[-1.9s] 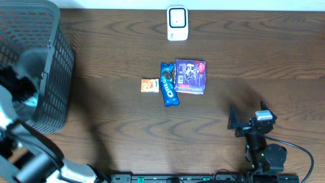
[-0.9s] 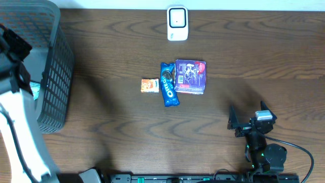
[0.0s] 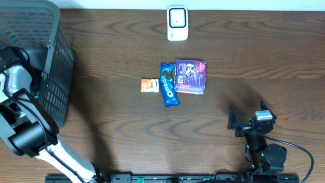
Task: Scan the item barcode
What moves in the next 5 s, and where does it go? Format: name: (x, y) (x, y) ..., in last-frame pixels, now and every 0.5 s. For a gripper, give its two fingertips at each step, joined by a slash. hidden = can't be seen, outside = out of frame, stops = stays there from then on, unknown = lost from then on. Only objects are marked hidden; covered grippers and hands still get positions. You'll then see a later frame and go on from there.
teal packet: (26, 89) (26, 89) (4, 26) (142, 34) (153, 62) (152, 66) stops
left gripper: (39, 81)/(31, 91) (39, 81)/(31, 91) (10, 32)/(4, 35) (146, 40)/(144, 50) (158, 64)/(154, 71) (160, 50)/(160, 62) (141, 41)/(144, 58) (132, 63)/(135, 78) stops
right gripper: (232, 106)/(262, 101) (232, 106)/(262, 101) (232, 106)/(262, 101) (232, 106)/(262, 101) (232, 106)/(262, 101) (232, 106)/(262, 101) (232, 106)/(262, 101) (230, 107)/(260, 101) (220, 111)/(248, 98) (216, 113)/(243, 94) (209, 86)/(227, 72)

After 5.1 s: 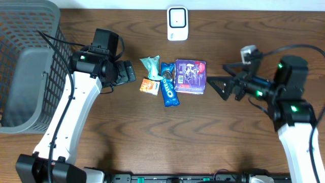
purple and red square pack: (190, 77) (190, 77) (189, 76) (205, 77) (235, 64) (239, 65) (232, 75) (229, 74) (238, 63) (251, 63) (254, 61)
right gripper: (207, 79)/(223, 67) (194, 77)/(203, 69) (196, 74)/(201, 68) (215, 77)/(219, 72) (233, 71)/(234, 56) (217, 77)/(216, 63) (226, 70)/(226, 57) (215, 91)/(215, 78) (213, 77)/(214, 63) (217, 67)/(218, 52) (219, 68)/(218, 53)

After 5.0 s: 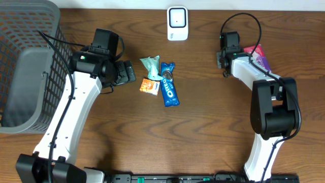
purple and red square pack: (254, 61) (261, 63) (266, 65) stops
blue Oreo pack: (169, 84) (169, 84) (169, 84) (169, 84) (169, 84) (181, 84) (194, 84) (199, 85) (199, 85) (206, 80) (207, 76)
right gripper: (219, 68)/(218, 53) (210, 68)/(209, 53) (198, 71)/(197, 55) (169, 80)/(170, 67) (166, 87)/(167, 75) (176, 88)/(176, 75) (188, 87)/(187, 73) (193, 87)/(191, 72) (185, 93)/(181, 79) (193, 87)/(191, 74) (201, 74)/(204, 70)

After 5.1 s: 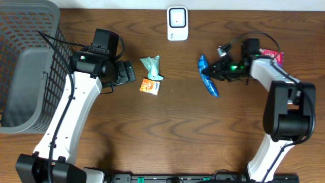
teal packet: (152, 68) (152, 68) (152, 68) (152, 68) (152, 68) (152, 68) (152, 68) (157, 68) (172, 69) (185, 73) (193, 80)
blue Oreo pack: (208, 75) (197, 73) (180, 77) (192, 71) (222, 67) (225, 69) stops
right gripper: (203, 73)/(206, 70) (196, 69)/(198, 67) (178, 75)/(180, 72) (185, 70)/(187, 63) (210, 70)/(211, 55) (202, 76)/(201, 63) (173, 77)/(173, 64) (161, 78)/(161, 66) (174, 78)/(174, 64) (184, 79)/(184, 64) (186, 82)/(186, 67)

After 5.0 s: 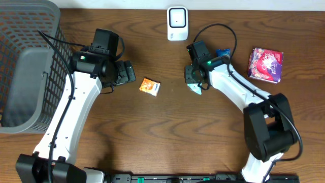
right gripper: (186, 82)/(186, 67) (194, 82)/(193, 65) (192, 83)/(192, 67) (191, 85)/(191, 69) (191, 90)/(191, 74) (187, 88)/(187, 73) (187, 87)/(187, 72) (186, 87)/(187, 71) (185, 85)/(186, 70) (182, 83)/(182, 69) (185, 83)/(185, 69)

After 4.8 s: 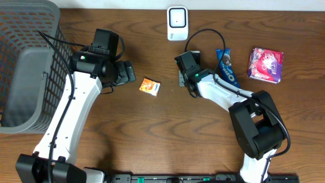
small orange packet: (150, 87) (150, 87) (150, 87) (149, 87) (153, 87) (160, 88) (167, 88) (174, 85) (180, 81) stops
right gripper: (180, 85)/(180, 72) (193, 79)/(193, 65) (185, 76)/(185, 58) (161, 84)/(162, 72) (156, 86)/(157, 77) (163, 86)/(164, 76) (169, 86)/(169, 75) (173, 84)/(174, 72) (177, 83)/(178, 70) (179, 83)/(180, 70) (180, 84)/(181, 70)

